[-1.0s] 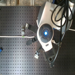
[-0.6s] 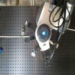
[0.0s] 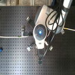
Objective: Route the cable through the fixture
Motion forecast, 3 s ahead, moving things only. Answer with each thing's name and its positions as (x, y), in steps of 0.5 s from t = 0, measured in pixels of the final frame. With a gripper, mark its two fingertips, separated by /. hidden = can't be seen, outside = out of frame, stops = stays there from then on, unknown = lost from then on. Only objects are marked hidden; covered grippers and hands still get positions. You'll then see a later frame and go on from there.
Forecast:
white cable: (38, 35) (38, 34) (38, 33) (37, 33) (38, 34) stops
robot's right gripper: (39, 35)/(39, 34) (37, 34)/(37, 34) (37, 34)/(37, 33) (35, 34)/(35, 33) (36, 36)/(36, 35) (37, 36)/(37, 35) (36, 34)/(36, 34)

